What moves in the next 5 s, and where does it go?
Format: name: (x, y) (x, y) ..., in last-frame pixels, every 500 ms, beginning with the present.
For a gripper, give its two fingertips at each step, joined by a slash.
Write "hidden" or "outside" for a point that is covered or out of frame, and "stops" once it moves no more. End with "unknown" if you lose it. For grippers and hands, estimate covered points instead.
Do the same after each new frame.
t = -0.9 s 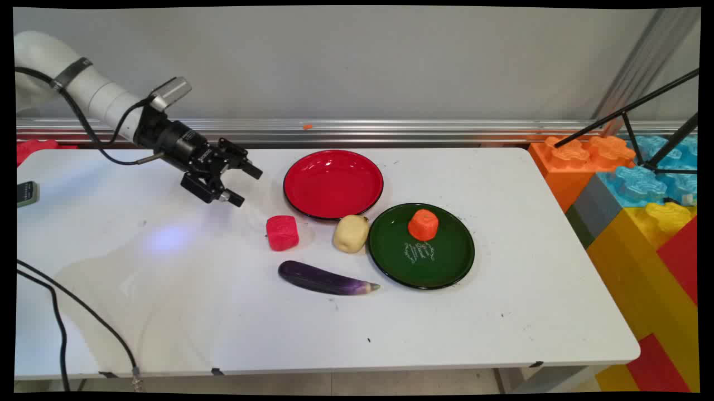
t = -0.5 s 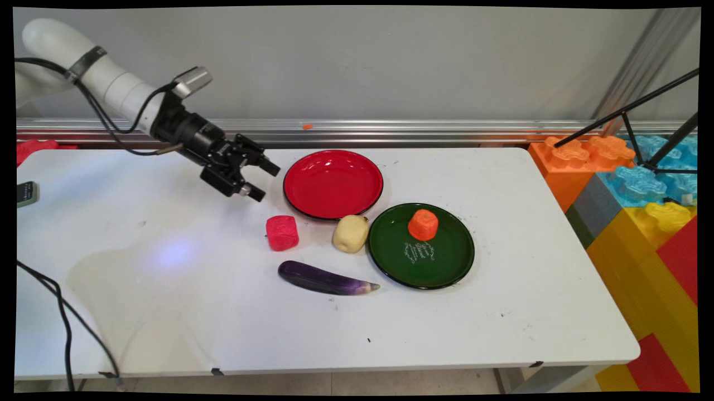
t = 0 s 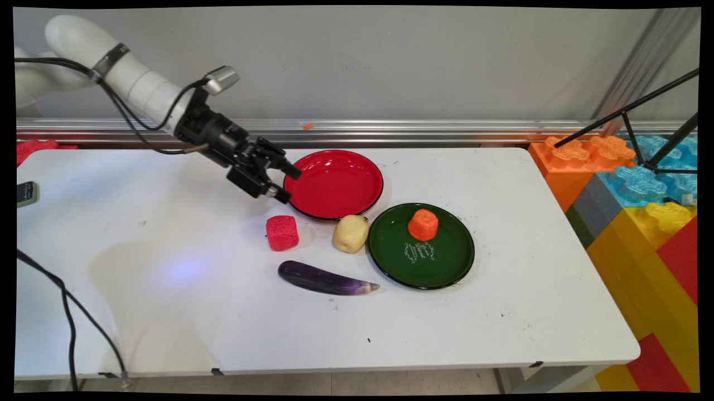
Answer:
robot gripper: (288, 199)/(299, 176) (329, 205)/(335, 180) (368, 205)/(369, 180) (388, 209)/(387, 184) (401, 213)/(400, 189) (409, 222)/(408, 197) (419, 226)/(418, 201) (425, 229)/(425, 203) (430, 231)/(431, 205) stops

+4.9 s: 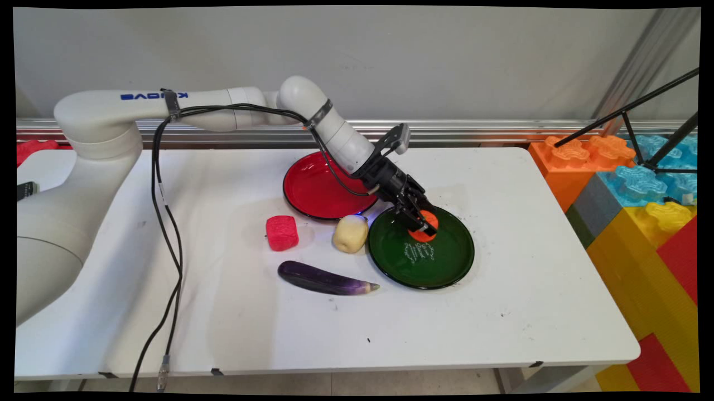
orange carrot piece: (423, 226) (420, 227) (419, 223) (417, 218) (386, 217) (354, 217) (318, 223) (279, 239) (258, 255) (257, 260) (260, 264)
robot gripper: (433, 234)/(433, 209) (431, 232)/(429, 213) (431, 227)/(431, 208) (428, 222)/(431, 203) (394, 220)/(399, 201) (361, 219)/(368, 200) (322, 226)/(332, 206) (280, 244)/(295, 224) (257, 260)/(273, 240) (251, 264)/(271, 240) (248, 266)/(273, 238)

